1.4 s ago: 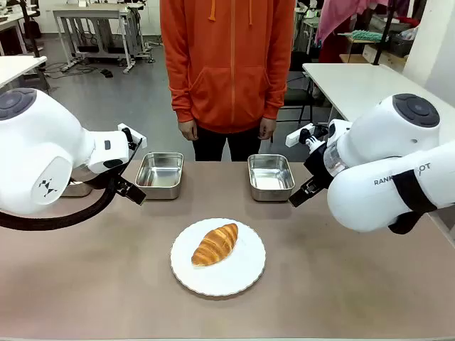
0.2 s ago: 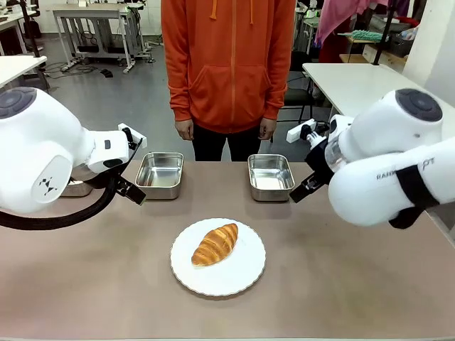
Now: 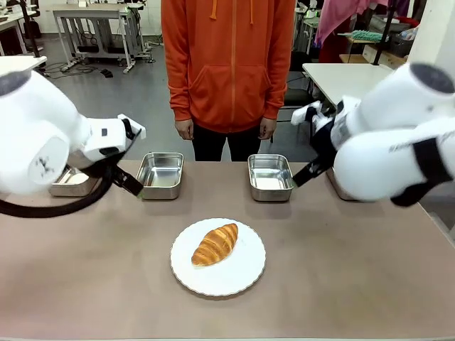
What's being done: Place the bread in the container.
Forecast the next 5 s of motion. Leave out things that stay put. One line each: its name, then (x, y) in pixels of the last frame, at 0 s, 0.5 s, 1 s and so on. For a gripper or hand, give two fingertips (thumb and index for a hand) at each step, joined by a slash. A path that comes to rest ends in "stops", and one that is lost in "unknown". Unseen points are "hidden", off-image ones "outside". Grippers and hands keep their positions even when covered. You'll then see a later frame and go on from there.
robot's left gripper: (140, 192)/(117, 176) (88, 140)/(77, 128) (40, 135)/(42, 122) (42, 135)/(44, 122) (13, 111)/(12, 99) (16, 102)/(13, 91) stops
robot's right gripper: (319, 165)/(295, 179) (374, 121)/(353, 130) (417, 112)/(410, 122) (415, 115)/(405, 125) (424, 100)/(417, 107) (430, 92)/(424, 97) stops

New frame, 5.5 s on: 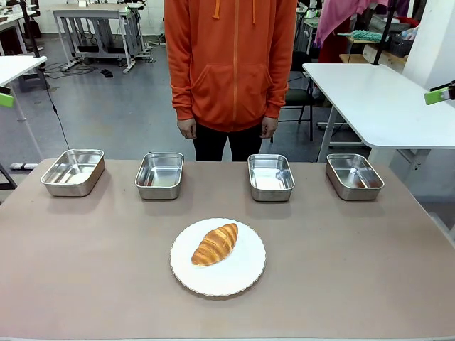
hand on the left: (195, 136)/(192, 139) (195, 136)/(192, 139) (195, 136)/(192, 139) (193, 136)/(191, 139) (191, 136)/(188, 139) (193, 136)/(190, 139) (193, 136)/(190, 139) (190, 136)/(187, 139) (178, 137)/(176, 140) (185, 137)/(182, 140) (191, 137)/(188, 140)
hand on the right: (262, 135)/(264, 138) (262, 135)/(264, 138) (262, 135)/(264, 138) (260, 135)/(263, 138) (257, 136)/(261, 139) (259, 136)/(262, 139) (259, 136)/(263, 139) (257, 136)/(260, 139) (247, 135)/(250, 138) (257, 137)/(260, 140) (268, 140)/(271, 143)

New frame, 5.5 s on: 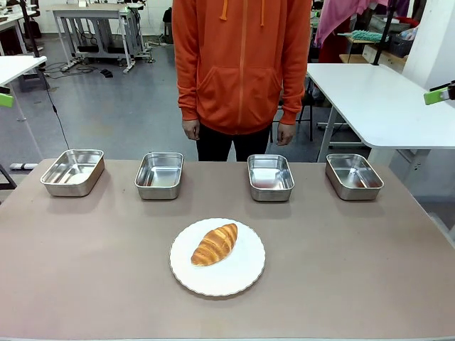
hand on the left: (198, 137)/(194, 140) (196, 139)/(193, 142) (193, 139)/(191, 141) (195, 137)/(192, 140) (197, 136)/(194, 139) (213, 137)/(209, 139) (211, 138)/(208, 140) (204, 140)/(201, 142) (193, 141)/(189, 143) stops
hand on the right: (279, 142)/(282, 145) (263, 141)/(266, 143) (262, 139)/(264, 141) (291, 141)/(301, 146) (321, 144)/(338, 150) (331, 149)/(345, 153) (329, 151)/(345, 153) (328, 151)/(345, 153) (327, 148)/(345, 153) stops
robot's right gripper: (430, 95)/(425, 99) (430, 95)/(425, 99) (430, 95)/(425, 99) (430, 95)/(425, 99) (430, 95)/(425, 99) (430, 95)/(425, 99) (430, 95)/(425, 99) (421, 88)/(413, 90) (343, 92)/(317, 89) (290, 162)/(251, 155) (269, 211)/(229, 201)

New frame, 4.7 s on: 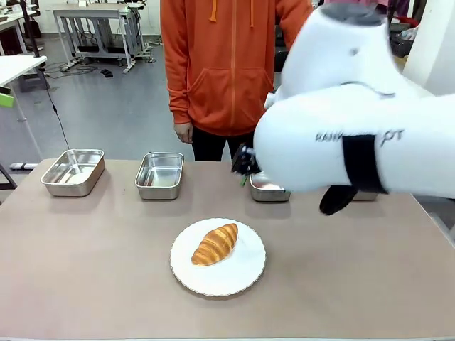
golden croissant: (215, 244) (215, 244) (215, 244) (215, 244) (215, 244) (215, 244) (215, 244) (215, 244) (214, 245) (212, 245) (220, 221)
robot's right gripper: (280, 197)/(240, 188) (274, 205)/(234, 195) (272, 204)/(232, 194) (249, 220)/(215, 203) (233, 236)/(203, 218) (233, 248)/(202, 231) (233, 254)/(203, 237) (231, 255)/(202, 239) (226, 257)/(205, 246) (222, 255)/(208, 247) (221, 242)/(207, 234)

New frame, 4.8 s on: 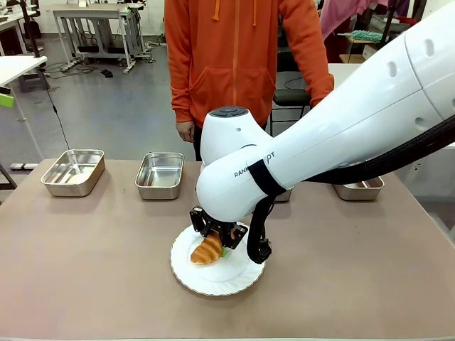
golden croissant: (212, 244) (232, 187) (322, 151) (355, 148) (354, 149) (355, 152) (357, 158) (355, 164) (348, 173) (350, 177) (356, 179)
robot's right gripper: (222, 254)/(207, 246) (241, 200)/(225, 193) (326, 161)/(308, 160) (355, 149)/(341, 152) (353, 151)/(339, 155) (358, 154)/(346, 157) (360, 159)/(349, 163) (361, 161)/(339, 168) (361, 158)/(341, 165) stops

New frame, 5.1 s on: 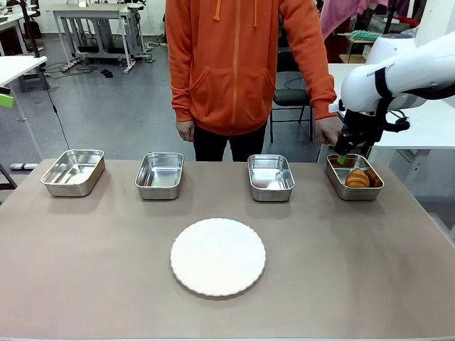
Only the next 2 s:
hand on the right: (326, 144)/(345, 153) (283, 140)/(290, 144) (270, 141)/(273, 144) (261, 141)/(264, 145) (263, 140)/(267, 143)
robot's right gripper: (364, 156)/(341, 163) (368, 141)/(342, 148) (378, 152)/(346, 156) (371, 174)/(339, 178) (371, 169)/(339, 173)

